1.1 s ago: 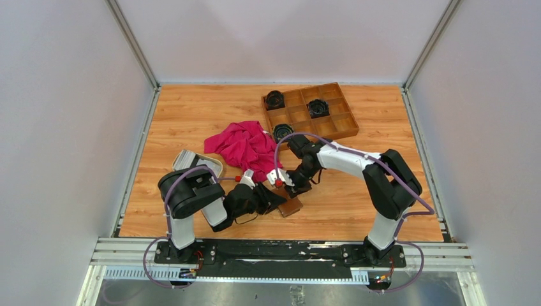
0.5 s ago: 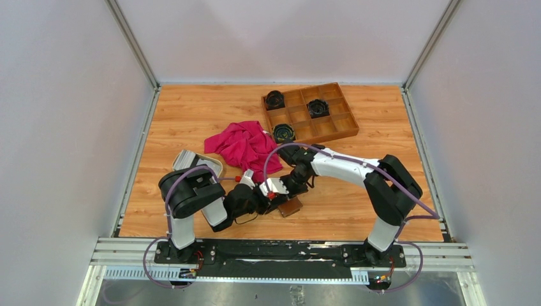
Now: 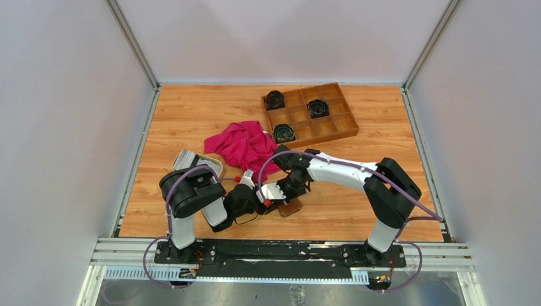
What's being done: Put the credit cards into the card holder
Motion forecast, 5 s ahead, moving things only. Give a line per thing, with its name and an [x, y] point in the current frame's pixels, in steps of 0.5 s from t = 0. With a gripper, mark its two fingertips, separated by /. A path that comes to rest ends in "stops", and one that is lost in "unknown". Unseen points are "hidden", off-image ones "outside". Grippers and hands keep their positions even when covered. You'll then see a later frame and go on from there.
robot's left gripper: [283, 202]/[286, 200] [281, 203]/[284, 199] [268, 198]/[275, 196] [232, 155]/[255, 162] [197, 128]/[221, 131] [205, 137]/[227, 143] [206, 143]/[228, 150] stops
robot's right gripper: [290, 199]/[289, 198] [290, 199]/[288, 195] [309, 178]/[308, 161] [330, 158]/[340, 136] [339, 132]/[360, 116] [349, 126]/[372, 115] [353, 125]/[375, 115] stops

